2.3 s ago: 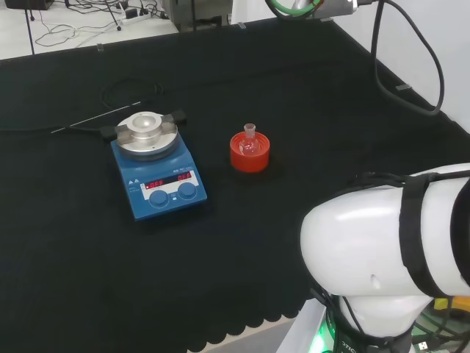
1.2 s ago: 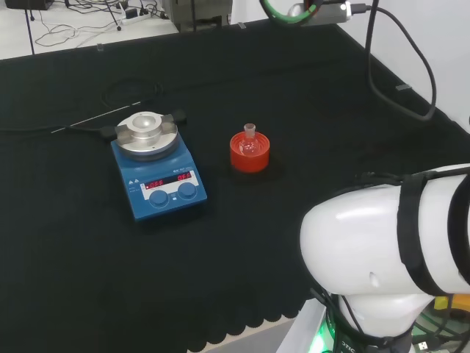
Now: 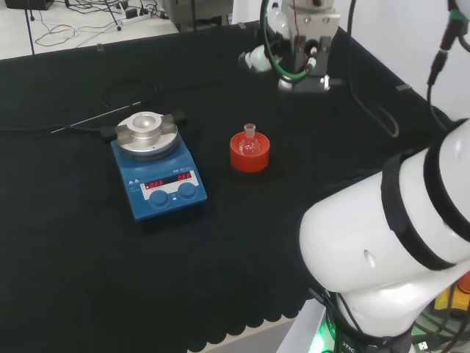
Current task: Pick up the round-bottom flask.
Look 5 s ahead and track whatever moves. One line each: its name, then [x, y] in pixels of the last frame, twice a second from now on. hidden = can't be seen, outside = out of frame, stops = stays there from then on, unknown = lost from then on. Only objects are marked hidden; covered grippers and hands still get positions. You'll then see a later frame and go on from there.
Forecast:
robot's hand: [254, 47] [252, 95] [250, 119] [247, 132] [253, 123] [253, 126] [253, 128] [252, 131] [253, 132] [254, 133] [242, 127]

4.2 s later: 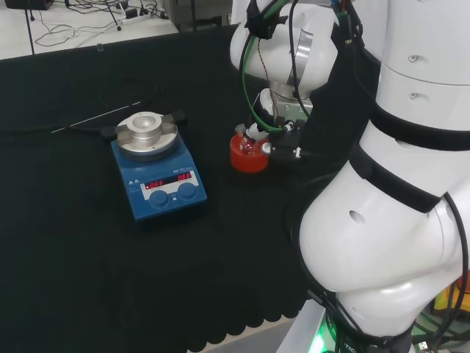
robot's hand: [256, 132] [249, 129] [240, 127] [240, 131] [240, 133] [244, 136] [245, 137] [243, 136] [240, 135] stops

